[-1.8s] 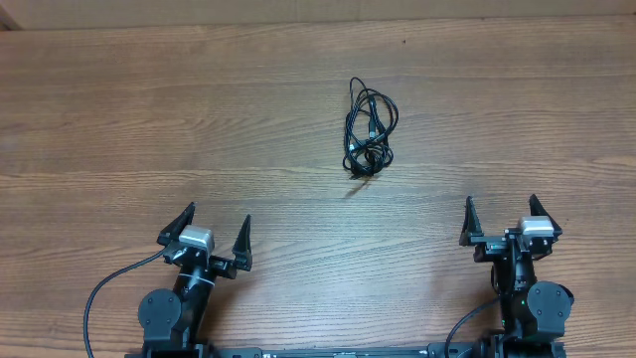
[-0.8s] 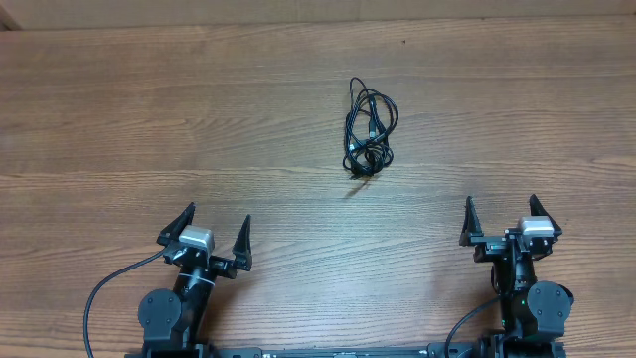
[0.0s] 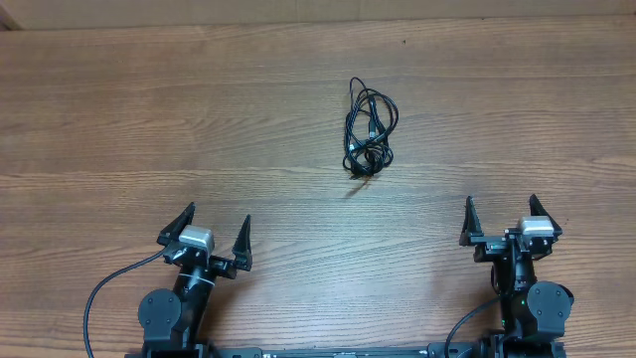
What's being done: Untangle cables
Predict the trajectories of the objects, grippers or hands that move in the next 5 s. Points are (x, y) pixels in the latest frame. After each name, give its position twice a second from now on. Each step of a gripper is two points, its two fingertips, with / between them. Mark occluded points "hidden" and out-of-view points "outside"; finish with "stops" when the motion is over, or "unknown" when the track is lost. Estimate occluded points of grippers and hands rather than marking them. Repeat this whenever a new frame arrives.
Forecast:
robot's right gripper: (472, 199)/(529, 197) (472, 199)/(529, 197) (472, 199)/(529, 197) (472, 199)/(529, 197) (472, 197)/(530, 194) (469, 196)/(528, 190) (473, 200)/(537, 183) (518, 224)/(610, 199) (503, 168)/(585, 120) (479, 155)/(545, 105) (495, 144)/(497, 142)

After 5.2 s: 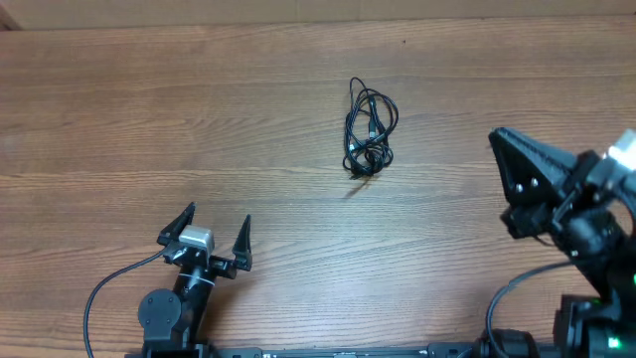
robot's right gripper: (497, 125)/(497, 125) (454, 103)/(455, 103) (435, 127)/(439, 130) (441, 142)/(462, 162) (449, 142)/(481, 170) (450, 146)/(482, 174) (450, 161)/(482, 188) (449, 162)/(481, 189) (452, 149)/(483, 175) (454, 138)/(480, 158) (453, 127)/(463, 134)

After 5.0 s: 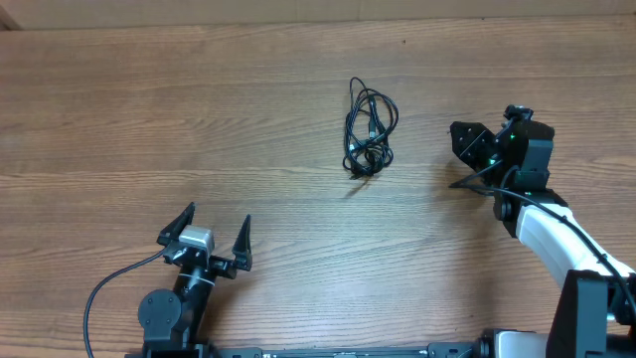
robot's left gripper: (196, 205)/(247, 216) (196, 205)/(247, 216) (196, 205)/(247, 216) (196, 205)/(247, 216) (196, 205)/(247, 216) (196, 205)/(247, 216) (180, 194)/(237, 206) (128, 186)/(204, 199) (178, 122)/(237, 132) (245, 138)/(288, 132) (304, 150)/(304, 150)
robot's right gripper: (453, 127)/(463, 134) (451, 127)/(459, 134) (451, 127)/(459, 134) (443, 125)/(452, 132) (402, 134)/(413, 138) (385, 144)/(397, 147) (386, 143)/(397, 148) (385, 142)/(398, 147) (385, 141)/(398, 146) (385, 141)/(398, 146) (403, 143)/(414, 149)

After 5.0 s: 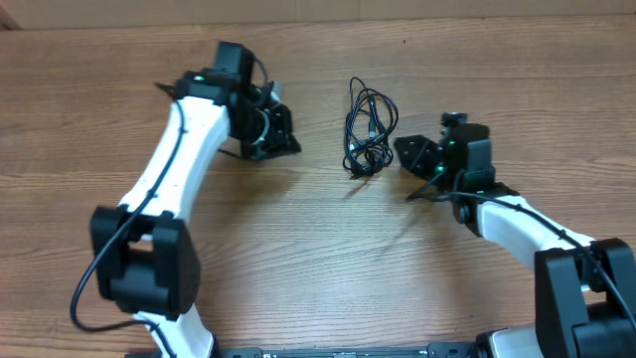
tangled black cable bundle: (370, 132) (372, 132) (375, 132) (334, 148) (294, 160) (291, 159) stops
robot's left gripper: (304, 150)/(304, 150) (343, 161)/(369, 153) (355, 171)/(355, 171) (305, 169)/(305, 169) (249, 179)/(251, 179) (249, 176)/(271, 175) (267, 178)/(292, 176) (258, 180)/(293, 178) (248, 168)/(295, 167) (252, 178)/(293, 179) (263, 180)/(288, 180)
robot's right gripper: (403, 143)/(414, 149) (432, 142)/(441, 152) (431, 140)/(443, 153) (406, 138)/(415, 147) (388, 142)/(396, 149) stops

